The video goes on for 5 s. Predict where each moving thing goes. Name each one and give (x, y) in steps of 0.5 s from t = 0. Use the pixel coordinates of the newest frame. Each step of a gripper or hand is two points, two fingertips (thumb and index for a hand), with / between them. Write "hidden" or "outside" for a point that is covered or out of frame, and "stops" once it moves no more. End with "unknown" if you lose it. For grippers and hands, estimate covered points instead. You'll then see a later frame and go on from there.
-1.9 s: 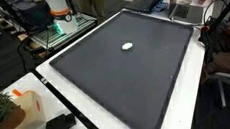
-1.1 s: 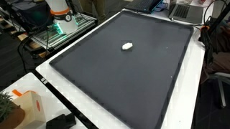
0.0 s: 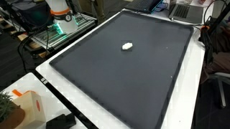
gripper: (97, 6)/(110, 0) (98, 8)/(111, 3) (108, 7)/(122, 2) (110, 11)/(122, 8) (113, 12)/(126, 8) (110, 20)/(123, 17) (110, 21)/(123, 18) (111, 26)/(124, 23) (111, 29)/(124, 26) (111, 28)/(124, 26) (112, 27)/(126, 25)

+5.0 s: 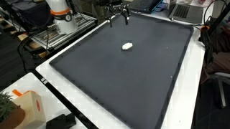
gripper: (112, 27)/(126, 25) (114, 29)/(128, 26) (114, 29)/(129, 26) (117, 31)/(130, 27) (115, 34)/(128, 30) (116, 35)/(129, 31) (118, 35)/(131, 29) (119, 35)/(132, 29) (120, 36)/(133, 31) (126, 35)/(138, 29) (129, 33)/(141, 27)

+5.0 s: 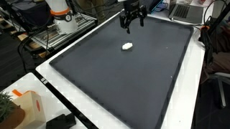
gripper: (129, 33)/(141, 27) (129, 33)/(141, 27) (128, 27)/(139, 21) (129, 33)/(140, 27) (130, 35)/(141, 30) (134, 41)/(144, 35) (134, 47)/(143, 41) (131, 47)/(140, 41) (132, 45)/(142, 39) (132, 32)/(142, 26) (125, 22)/(137, 16)

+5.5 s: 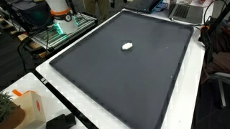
white dough scraper: hidden hidden hidden hidden (121, 4) (123, 2) (125, 1) (126, 0) (126, 0) (126, 4) (121, 14)
human hand: outside outside outside outside (124, 2)/(122, 12) (122, 3)/(118, 9) (120, 3)/(114, 6) outside outside outside outside
gripper: (113, 7)/(124, 3) (111, 6)/(122, 2) (106, 6)/(118, 2) (107, 6)/(119, 1) outside outside outside outside outside (124, 3)/(125, 3) (119, 17)/(119, 17)

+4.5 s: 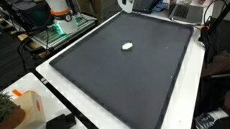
white dough scraper: (125, 4) (121, 15) (127, 20) (129, 26) (128, 33) (129, 36) (130, 38) (131, 40) stops
gripper: (124, 4)/(124, 4) (119, 18)/(119, 17) (125, 20)/(125, 20) (130, 24)/(130, 24) (128, 32)/(128, 32) (128, 37)/(128, 37) (129, 38)/(129, 38) (130, 40)/(130, 40) (130, 42)/(130, 41) stops

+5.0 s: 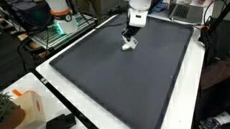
white dough scraper: (130, 41) (127, 38) (129, 39) (131, 25) (133, 11) (134, 2) hidden hidden hidden hidden hidden
gripper: (128, 41)/(128, 41) (125, 39)/(125, 38) (127, 40)/(128, 39) (130, 35)/(130, 35) (133, 14)/(134, 13) (132, 2)/(132, 2) outside outside outside (112, 5)/outside (117, 14)/(126, 6)

